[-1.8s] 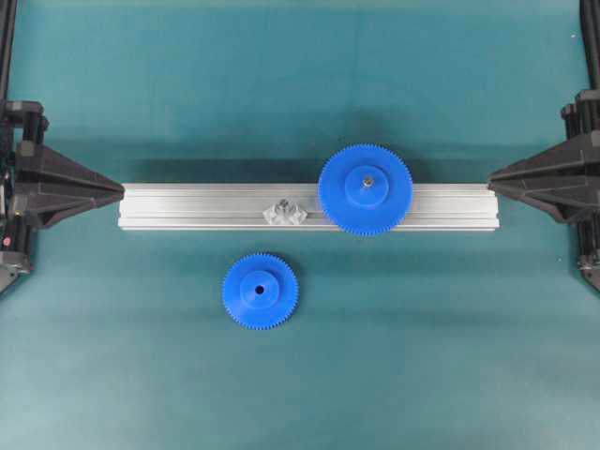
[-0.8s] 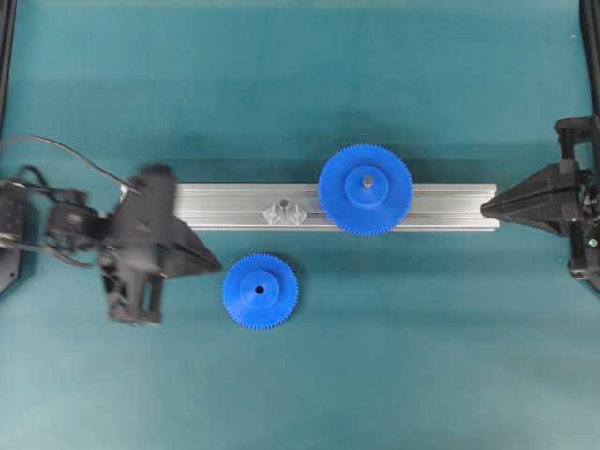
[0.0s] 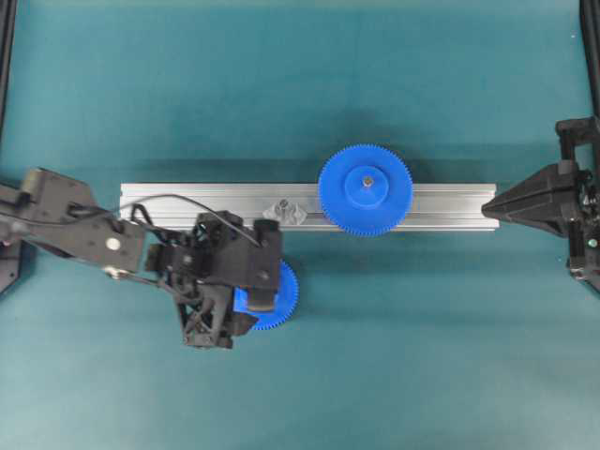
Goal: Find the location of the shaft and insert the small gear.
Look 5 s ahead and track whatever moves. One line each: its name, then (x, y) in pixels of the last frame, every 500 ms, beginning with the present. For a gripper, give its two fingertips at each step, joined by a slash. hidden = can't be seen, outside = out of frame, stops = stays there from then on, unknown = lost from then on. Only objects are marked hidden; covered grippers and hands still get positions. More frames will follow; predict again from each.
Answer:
small blue gear: (260, 291) (260, 291) (260, 291) (260, 291) (261, 291) (262, 291) (271, 284) (282, 255) (282, 214) (275, 207) (279, 207)
robot's left gripper: (280, 270)/(272, 330) (285, 272)/(276, 330) (286, 266)/(278, 324) (283, 259)/(276, 315) (289, 259)/(282, 316) (291, 260)/(284, 317) (291, 269)/(286, 312) (302, 221)/(299, 268) (308, 176)/(306, 223) (301, 168)/(299, 216) (305, 182)/(302, 226)
robot's right gripper: (486, 207)/(486, 206) (489, 207)/(489, 206) (491, 207)/(491, 206) (492, 207)/(492, 206) (493, 207)/(493, 206) (493, 208)/(493, 207) (495, 207)/(495, 206) stops

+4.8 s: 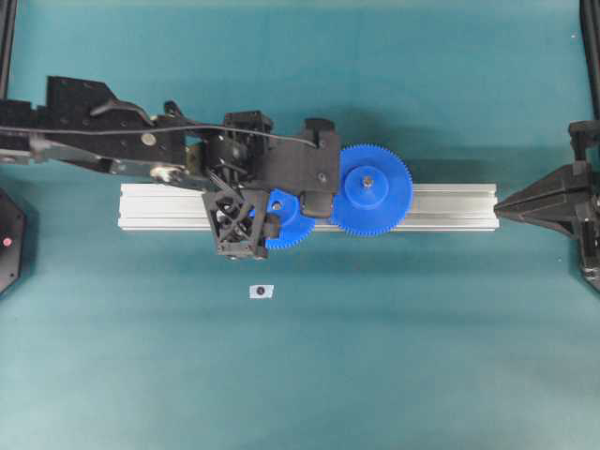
small blue gear: (277, 209) (281, 203) (285, 197) (286, 193) (276, 192) (273, 195) (281, 202) (284, 203) stops
robot's left gripper: (303, 178)/(300, 224) (305, 174)/(303, 218) (297, 167)/(294, 211) (293, 156)/(292, 199) (289, 162)/(286, 206) (302, 178)/(298, 222) (307, 172)/(304, 216) (311, 168)/(308, 213) (310, 168)/(307, 212) (312, 161)/(308, 219) (316, 159)/(312, 216)

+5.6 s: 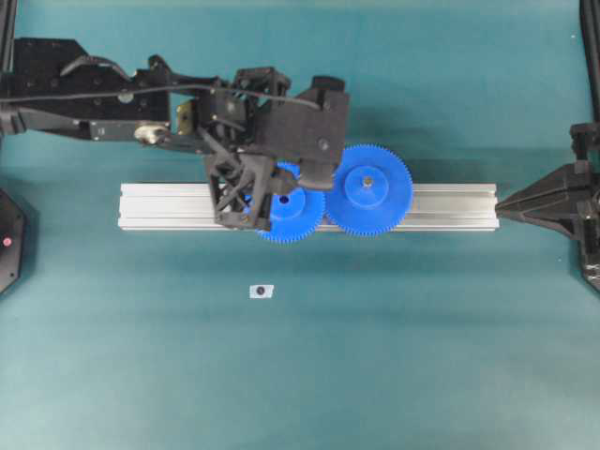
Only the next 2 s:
robot's left gripper: (317, 153)/(314, 178) (310, 179)/(310, 182) (316, 187)/(315, 190) (281, 173)/(281, 177) (231, 175)/(230, 178)

